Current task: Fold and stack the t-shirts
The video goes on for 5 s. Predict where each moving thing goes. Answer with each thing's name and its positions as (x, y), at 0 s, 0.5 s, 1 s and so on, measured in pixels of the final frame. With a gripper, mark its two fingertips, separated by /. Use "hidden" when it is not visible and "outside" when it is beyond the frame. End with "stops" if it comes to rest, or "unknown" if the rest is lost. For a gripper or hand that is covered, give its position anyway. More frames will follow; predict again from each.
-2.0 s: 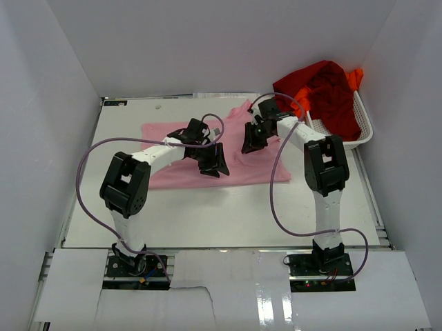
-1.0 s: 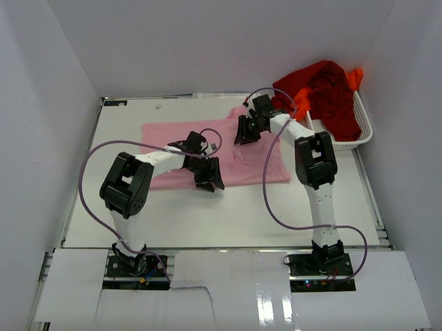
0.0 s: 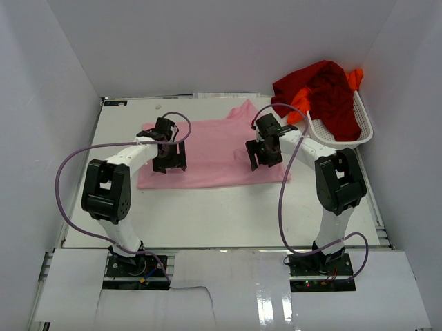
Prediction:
pink t-shirt: (217, 152) (218, 153) (221, 158) (226, 166) stops
robot's left gripper: (166, 172)/(184, 169) (161, 180)/(179, 178) (167, 188)/(184, 185) (169, 195)/(187, 192) (164, 167)/(183, 163) (169, 167)/(187, 163) (166, 172)/(185, 168) (166, 174)/(184, 170) stops
robot's right gripper: (253, 170)/(269, 166) (257, 175)/(272, 172) (262, 184)/(278, 181) (267, 193)/(283, 190) (257, 171)/(272, 169) (243, 175)/(256, 173) (243, 172)/(248, 171) (242, 169)/(243, 169) (235, 168)/(247, 165) (248, 160)/(260, 158) (258, 158)/(270, 155)

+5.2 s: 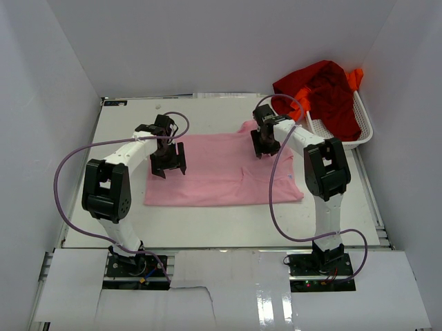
robot's left gripper: (166, 177)/(184, 173) (166, 179)/(184, 175) (166, 179)/(184, 176) (166, 180)/(184, 176) (160, 173)/(178, 169) (152, 140)/(168, 134) (134, 140)/(149, 130) (141, 142)/(156, 132) (149, 150)/(164, 142) (161, 149)/(177, 144) (153, 154)/(169, 151)
robot's right gripper: (261, 157)/(271, 155) (268, 155)/(269, 155) (270, 155)/(270, 155) (272, 146)/(274, 146) (266, 144)/(277, 143) (258, 109)/(271, 107) (261, 109)/(272, 110) (261, 119)/(269, 120) (263, 125)/(273, 124) (264, 136)/(274, 134) (267, 139)/(277, 138)

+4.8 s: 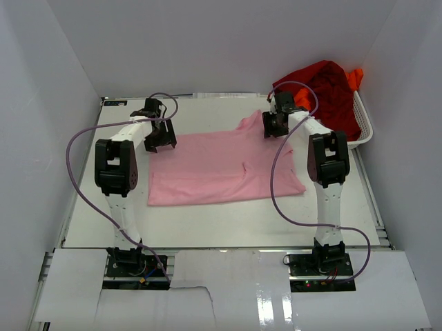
pink t-shirt: (227, 165) (227, 168) (226, 175) (227, 180) stops
robot's left gripper: (157, 151)/(173, 147) (152, 156)/(169, 153) (152, 167)/(169, 165) (152, 155)/(170, 152) (148, 141)/(164, 136) (142, 144)/(158, 139) stops
robot's right gripper: (266, 137)/(275, 136) (271, 144)/(281, 143) (273, 157)/(284, 155) (272, 145)/(283, 144) (264, 132)/(274, 131) (263, 125)/(273, 125) (264, 122)/(273, 122) (267, 123)/(275, 124) (268, 126)/(276, 126) (262, 125)/(269, 125) (259, 126)/(267, 125)

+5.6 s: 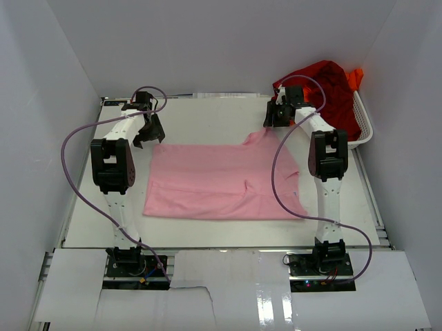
robot's left gripper: (143, 147)/(159, 142) (143, 148)/(159, 143) (143, 148)/(159, 143) (143, 148)/(159, 143) (143, 148)/(159, 143) (144, 145)/(160, 140) (144, 146)/(160, 141) (144, 146)/(160, 141) (145, 146)/(161, 141) (148, 145)/(162, 141) (151, 151)/(161, 147)
robot's right gripper: (265, 126)/(274, 126) (270, 129)/(280, 129) (278, 130)/(287, 131) (272, 124)/(281, 124) (268, 129)/(277, 126) (265, 128)/(274, 124) (265, 128)/(271, 124) (261, 129)/(265, 126) stops

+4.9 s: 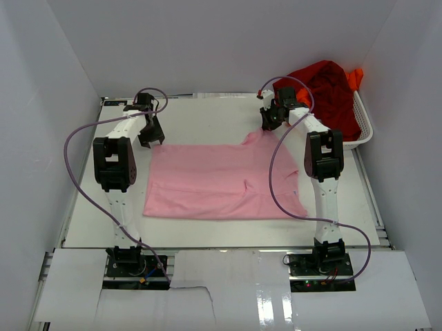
pink t-shirt: (227, 180) (224, 180) (223, 178) (223, 177) (224, 175) (225, 175) (225, 176) (224, 178) (223, 180) (222, 183) (222, 187)
robot's left gripper: (150, 147)/(160, 143) (156, 149)/(157, 149) (157, 145)/(157, 145) (157, 145)/(157, 145) (158, 145)/(158, 145) (157, 142)/(157, 142) (156, 150)/(156, 150) (153, 148)/(153, 148) (153, 150)/(153, 150) (150, 149)/(150, 149) (151, 160)/(151, 160)
robot's right gripper: (263, 129)/(263, 129) (264, 129)/(264, 129) (265, 130)/(265, 130) (266, 127)/(266, 127) (267, 115)/(267, 115) (270, 121)/(270, 121) (273, 126)/(273, 126) (277, 134)/(277, 134) (278, 144)/(278, 144) (281, 151)/(281, 151) (280, 170)/(280, 170)

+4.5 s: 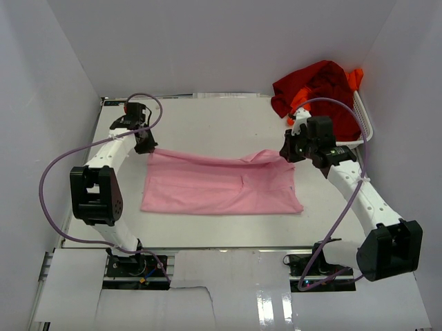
robot's left gripper: (151, 151)/(151, 151) (151, 161)/(151, 161) (153, 167)/(153, 167) (148, 186)/(159, 183) (138, 177)/(148, 173) (145, 174)/(155, 170) (149, 167)/(158, 163) (151, 167)/(160, 163) (142, 165)/(151, 159) (153, 185)/(158, 176) (145, 182)/(150, 174)
robot's right gripper: (281, 153)/(281, 153) (280, 174)/(280, 174) (282, 190)/(283, 190) (281, 205)/(290, 205) (279, 194)/(293, 194) (274, 180)/(287, 181) (272, 177)/(284, 179) (272, 171)/(283, 173) stops

